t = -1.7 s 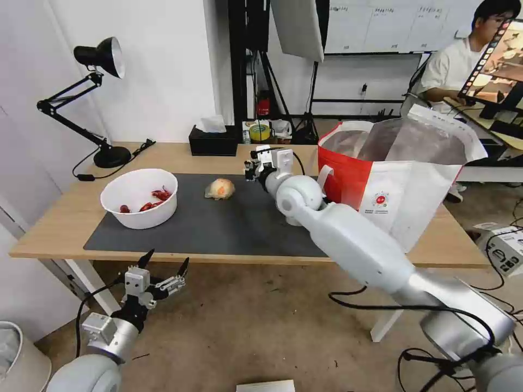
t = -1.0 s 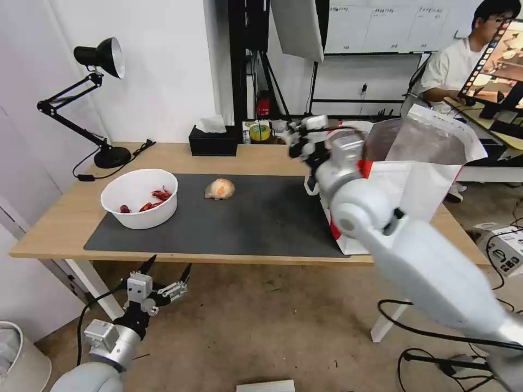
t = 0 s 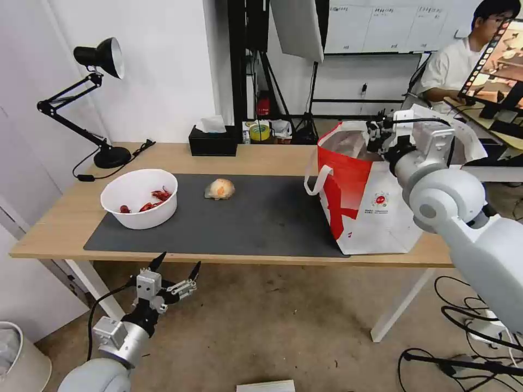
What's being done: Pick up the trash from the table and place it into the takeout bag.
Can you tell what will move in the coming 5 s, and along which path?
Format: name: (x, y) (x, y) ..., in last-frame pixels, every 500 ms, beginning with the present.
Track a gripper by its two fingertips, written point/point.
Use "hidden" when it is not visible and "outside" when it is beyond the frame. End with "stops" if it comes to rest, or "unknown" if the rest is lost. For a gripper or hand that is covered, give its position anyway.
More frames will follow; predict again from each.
robot's left gripper: (164, 254)/(200, 263) (166, 253)/(202, 263) (165, 252)/(201, 261) (164, 252)/(201, 261) (158, 252)/(195, 261) (157, 255)/(194, 262) (159, 257)/(196, 265) (159, 258)/(195, 266) (159, 258)/(195, 266) (158, 259)/(194, 267) (153, 263)/(189, 270)
robot's right gripper: (369, 123)/(369, 123) (374, 130)/(365, 131) (386, 127)/(356, 130) (372, 126)/(335, 128) (314, 168)/(281, 180) (321, 220)/(288, 233) (328, 254)/(294, 263) (328, 261)/(294, 269) (324, 255)/(291, 263) (294, 221)/(263, 231) (262, 181)/(231, 190)

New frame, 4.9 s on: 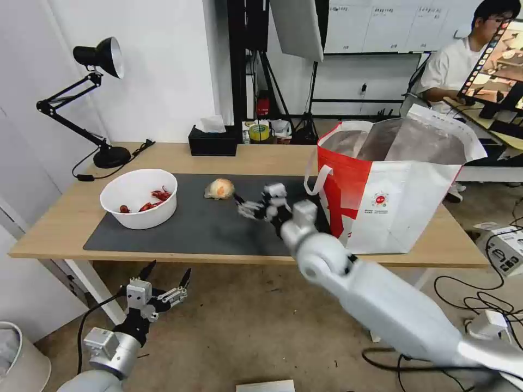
robot's right gripper: (268, 188)/(237, 197) (246, 168)/(216, 172) (239, 168)/(211, 171) (242, 171)/(215, 173) (237, 175)/(212, 181) (237, 176)/(212, 185) (235, 180)/(212, 190) (230, 184)/(215, 191) (225, 191)/(223, 192) (222, 182)/(221, 182) (236, 192)/(235, 192)

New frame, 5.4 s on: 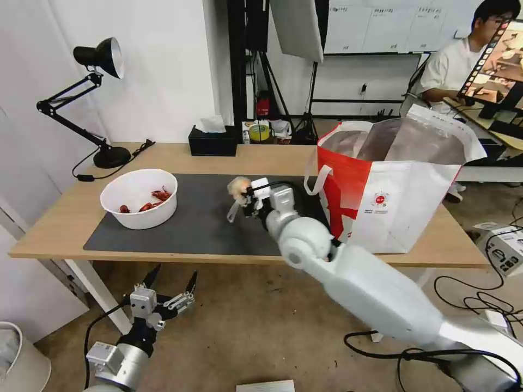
plastic-wrapped bun: (239, 192) (292, 148) (346, 119) (383, 113) (384, 126) (385, 136) hidden hidden hidden hidden hidden
robot's left gripper: (158, 267)/(196, 273) (162, 270)/(200, 276) (168, 271)/(206, 279) (175, 272)/(213, 280) (175, 271)/(213, 280) (176, 271)/(213, 280) (175, 270)/(212, 279) (173, 269)/(211, 278) (168, 268)/(206, 277) stops
robot's right gripper: (244, 193)/(243, 193) (298, 153)/(297, 153) (351, 110)/(349, 110) (390, 115)/(389, 115) (395, 127)/(394, 127) (400, 139)/(385, 139) (414, 138)/(378, 137) (406, 132)/(366, 133) (349, 150)/(311, 158) (333, 215)/(297, 224) (336, 244)/(301, 252)

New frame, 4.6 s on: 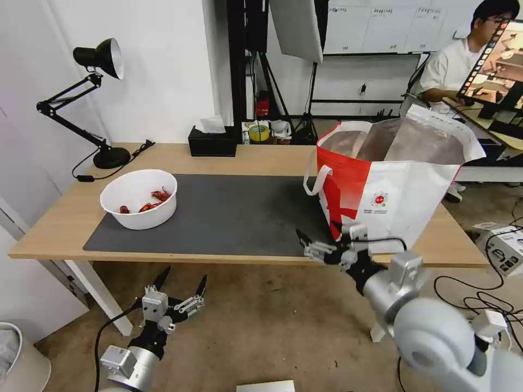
robot's left gripper: (168, 269)/(206, 277) (169, 269)/(206, 277) (169, 268)/(206, 276) (167, 269)/(205, 276) (136, 221)/(175, 226) (112, 190)/(150, 195) (82, 175)/(118, 174) (83, 196)/(117, 194) (90, 203)/(121, 196) (90, 204)/(121, 196) (95, 205)/(125, 196)
robot's right gripper: (333, 225)/(298, 234) (335, 247)/(301, 255) (337, 257)/(303, 264) (340, 262)/(305, 268) stops

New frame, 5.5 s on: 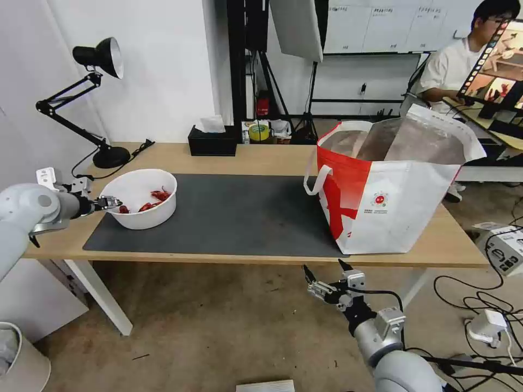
white bowl of crayfish shells: (140, 198) (139, 205) (148, 202) (181, 173) (213, 144) (258, 107) (310, 90) (342, 102) (364, 102) (367, 112) (369, 123)
robot's left gripper: (104, 206)/(121, 202) (112, 204)/(112, 204) (120, 194)/(120, 193) (140, 166)/(140, 166) (178, 131)/(178, 131) (223, 94)/(223, 94) (275, 78)/(275, 78) (304, 86)/(304, 86) (322, 88)/(322, 88) (327, 99)/(327, 99) (330, 108)/(330, 108)

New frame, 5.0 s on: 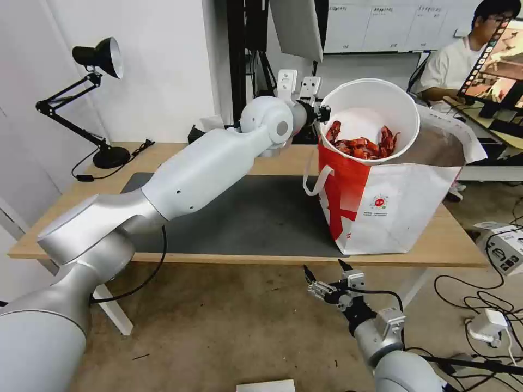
white bowl of crayfish shells: (369, 123) (383, 127) (387, 139) (377, 163) (369, 176) stops
robot's left gripper: (330, 108)/(330, 108) (340, 103)/(340, 103) (350, 112)/(350, 112) (352, 120)/(367, 124) (318, 112)/(351, 122) (267, 129)/(298, 138) (222, 147)/(252, 154) (167, 184)/(198, 190) (125, 199)/(159, 201) (117, 230)/(152, 229) (109, 248)/(145, 245)

